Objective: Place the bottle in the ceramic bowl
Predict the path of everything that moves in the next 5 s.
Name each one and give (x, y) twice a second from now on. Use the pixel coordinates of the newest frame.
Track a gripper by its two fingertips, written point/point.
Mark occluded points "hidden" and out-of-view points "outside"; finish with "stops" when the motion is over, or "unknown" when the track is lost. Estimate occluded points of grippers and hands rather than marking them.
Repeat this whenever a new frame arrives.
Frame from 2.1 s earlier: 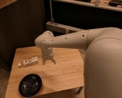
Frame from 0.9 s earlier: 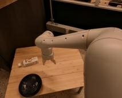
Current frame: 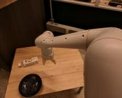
robot's right gripper: (43, 63)/(55, 62) (44, 62)/(54, 58) (46, 61)/(53, 54) (46, 60)/(52, 53) (45, 56)/(48, 47) (41, 53)/(42, 44) (38, 53)/(37, 45) (38, 54)/(36, 46) (37, 54)/(36, 46) (37, 58)/(34, 50) (36, 62)/(33, 54)

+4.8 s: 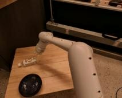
clear plastic bottle with white label: (30, 62) (30, 62) (30, 62) (30, 62) (30, 62) (30, 63) (29, 61) (28, 59) (30, 62) (31, 65) (30, 69)
robot's right gripper: (37, 61)/(33, 53) (35, 62)/(31, 55) (34, 63)/(30, 56) (35, 64)/(31, 57) (35, 65)/(31, 58) (34, 64)/(32, 61) (32, 61)/(32, 61) (32, 58)/(32, 58) (34, 61)/(34, 60) (36, 63)/(35, 62) (34, 66)/(34, 66)

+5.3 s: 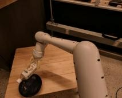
clear plastic bottle with white label: (29, 71) (28, 75) (28, 75) (28, 76) (29, 77) (29, 84) (26, 86) (24, 87) stops
robot's right gripper: (34, 68)/(33, 67) (33, 71)/(32, 71) (33, 72)/(32, 71) (33, 72)/(32, 71) (34, 72)/(33, 72) (34, 78)/(33, 78) (30, 80)/(29, 79) (28, 81)/(28, 80) (28, 83)/(27, 82) stops

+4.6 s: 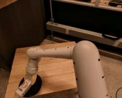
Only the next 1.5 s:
robot's right gripper: (28, 83)/(27, 82) (29, 84)/(26, 82) (33, 86)/(23, 80) (34, 86)/(22, 79)

